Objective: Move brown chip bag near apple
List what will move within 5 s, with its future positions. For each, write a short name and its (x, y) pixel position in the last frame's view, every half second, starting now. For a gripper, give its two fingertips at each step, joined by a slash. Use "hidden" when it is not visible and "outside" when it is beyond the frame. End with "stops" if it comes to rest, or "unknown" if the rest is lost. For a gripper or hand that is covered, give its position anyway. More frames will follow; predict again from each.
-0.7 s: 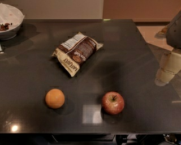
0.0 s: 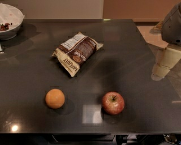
brown chip bag: (76, 53) (76, 53) (76, 53) (76, 53) (76, 53) (76, 53) (76, 53) (76, 52) (75, 51) (79, 50) (88, 51)
robot gripper: (155, 78)/(151, 32) (138, 71)/(134, 29) (120, 63)/(117, 26) (106, 59)/(104, 26) (98, 56)/(96, 27) (92, 55)/(91, 29) (90, 56)/(89, 33) (89, 55)/(88, 38) (90, 49)/(90, 41) (95, 44)/(94, 41) (104, 43)/(103, 40)

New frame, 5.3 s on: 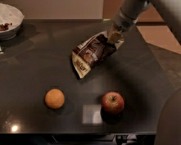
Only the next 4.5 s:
brown chip bag: (95, 53) (100, 56) (106, 60) (110, 63) (112, 65) (113, 67) (113, 69) (113, 71) (112, 72) (111, 74)
robot gripper: (110, 43)/(109, 40) (116, 47)/(115, 43) (123, 50)/(122, 47) (128, 54)/(127, 50) (130, 57)/(129, 53) (132, 59)/(131, 55) (132, 62)/(132, 57) (132, 63)/(131, 59) (132, 65)/(131, 61) (132, 75)/(134, 49)

